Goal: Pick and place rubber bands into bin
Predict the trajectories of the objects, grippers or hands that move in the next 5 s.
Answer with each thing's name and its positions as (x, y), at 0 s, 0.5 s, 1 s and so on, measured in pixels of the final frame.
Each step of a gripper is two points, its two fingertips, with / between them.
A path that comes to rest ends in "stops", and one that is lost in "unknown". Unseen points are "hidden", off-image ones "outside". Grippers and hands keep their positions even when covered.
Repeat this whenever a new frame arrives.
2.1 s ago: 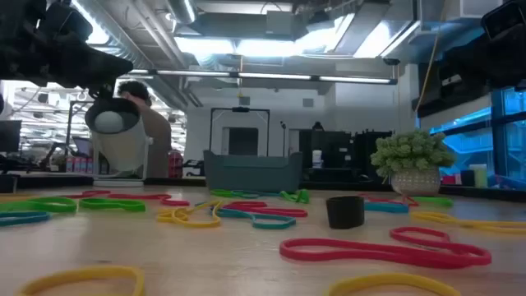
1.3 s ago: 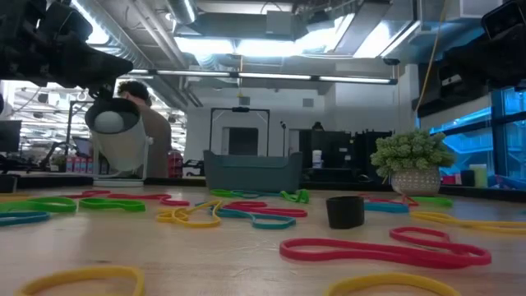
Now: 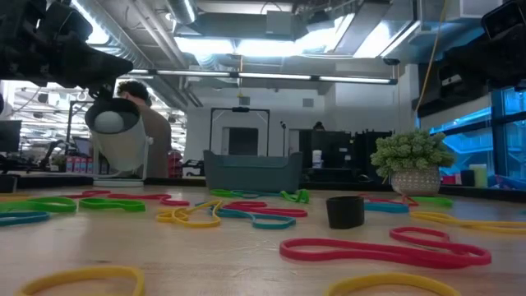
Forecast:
robot's right gripper: (453, 52)/(448, 55) (453, 52)/(448, 54) (453, 52)/(448, 54) (424, 87)/(424, 87) (383, 115)/(383, 115) (386, 161)/(387, 163) (409, 202)/(403, 200) (407, 204)/(406, 204) (380, 170)/(380, 170) (396, 185)/(396, 185) (389, 198)/(391, 197)

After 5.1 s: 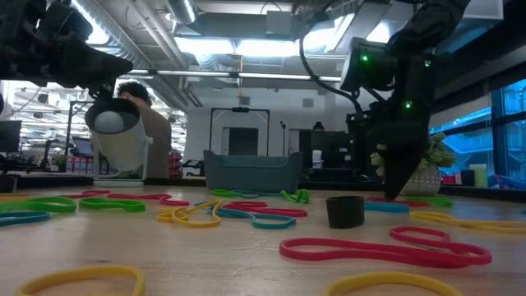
red rubber band: (396, 201) (388, 195) (381, 188) (331, 178) (281, 168) hidden hidden hidden hidden hidden hidden
robot's left gripper: (131, 68)/(131, 68) (131, 68)/(131, 68) (131, 68)/(131, 68) (131, 68)/(131, 68) (131, 68)/(131, 68) (131, 68)/(131, 68) (131, 68)/(131, 68) (131, 68)/(131, 68) (131, 68)/(131, 68) (140, 73)/(140, 73) (143, 106)/(143, 106)
robot's right gripper: (388, 201)/(389, 200) (385, 207)/(386, 206) (371, 176)/(371, 176) (315, 102)/(315, 102) (271, 133)/(271, 133) (253, 174)/(254, 174) (254, 174)/(260, 173) (261, 141)/(261, 141) (302, 102)/(302, 103) (355, 124)/(355, 124) (370, 145)/(370, 145)

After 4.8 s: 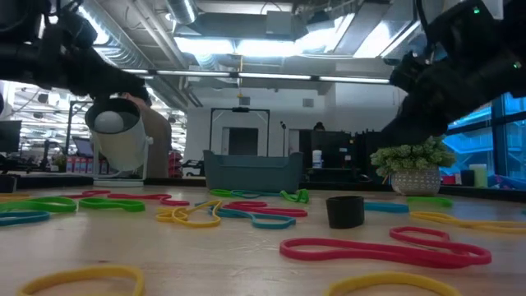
wide black band: (6, 183) (6, 183) (6, 183) (6, 183) (6, 183) (6, 183) (6, 183) (5, 183) (5, 183) (6, 172) (41, 156)
robot's left gripper: (144, 86)/(144, 86) (130, 119)/(130, 119) (94, 134)/(94, 134) (32, 160)/(31, 160) (11, 169)/(6, 172) (3, 183)/outside outside outside outside outside (7, 145)/(7, 145)

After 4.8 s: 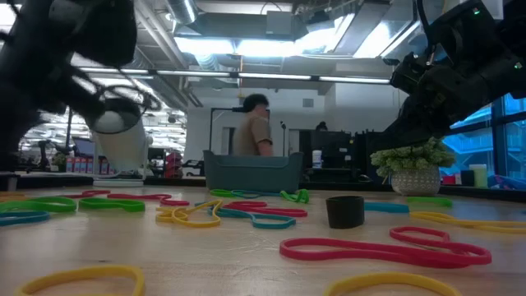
wide black band: (7, 163) (92, 146) (178, 129) hidden hidden hidden hidden hidden hidden hidden hidden
robot's left gripper: outside (84, 131)/(84, 131) (186, 119)/(186, 119) (258, 146)/(258, 146) (258, 183)/(259, 184) (253, 165)/(256, 167) (234, 123)/(235, 123) (178, 104)/(178, 104) (145, 123)/(145, 123) (147, 124)/(147, 124) (159, 113)/(159, 113)
robot's right gripper: (371, 146)/(370, 147) (370, 146)/(370, 147) (370, 146)/(370, 147) (370, 145)/(369, 146) (370, 145)/(369, 146) (370, 145)/(370, 146) (370, 145)/(369, 145) (373, 148)/(373, 148) (496, 152)/(496, 152) outside outside

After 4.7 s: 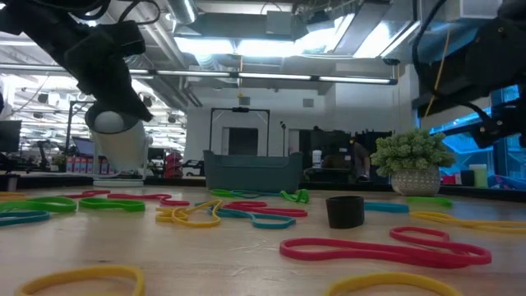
robot's left gripper: (151, 120)/(151, 120) (162, 114)/(162, 114) (173, 126)/(173, 126) (179, 130)/(179, 130) (179, 130)/(179, 130) (178, 131)/(178, 131) (178, 131)/(178, 131) (178, 131)/(178, 131) (177, 132)/(177, 132) (176, 133)/(176, 133) (166, 143)/(166, 141)
robot's right gripper: outside outside (523, 149)/(523, 149) (400, 79)/(400, 79) (293, 77)/(293, 77) (255, 142)/(255, 142) (252, 165)/(255, 165) (256, 145)/(259, 145) (317, 121)/(317, 121) (370, 143)/(370, 143) (378, 152)/(378, 152)

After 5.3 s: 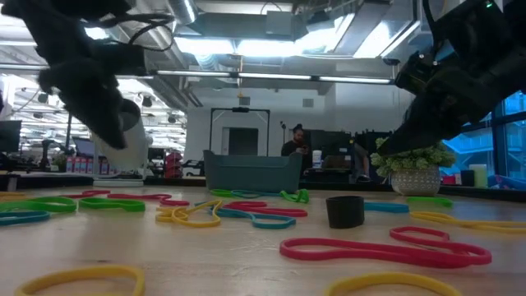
yellow rubber band: (8, 197) (8, 197) (8, 197) (8, 197) (15, 180) (125, 138) (233, 100) hidden hidden hidden hidden
robot's left gripper: (121, 149)/(118, 149) (34, 170)/(31, 172) (13, 185)/(8, 190) (2, 197)/(1, 198) (23, 165)/(23, 165) (134, 88)/(134, 88) (251, 59)/(251, 59) (257, 144)/(257, 144) (246, 171)/(248, 172) (239, 120)/(242, 118) (182, 95)/(182, 95)
robot's right gripper: (378, 152)/(378, 152) (378, 152)/(378, 152) (377, 150)/(376, 150) (375, 147)/(375, 148) (375, 147)/(375, 147) (374, 146)/(374, 146) (373, 144)/(373, 144) (373, 144)/(373, 144) (373, 144)/(373, 145) (373, 145)/(373, 145) (372, 139)/(372, 140)

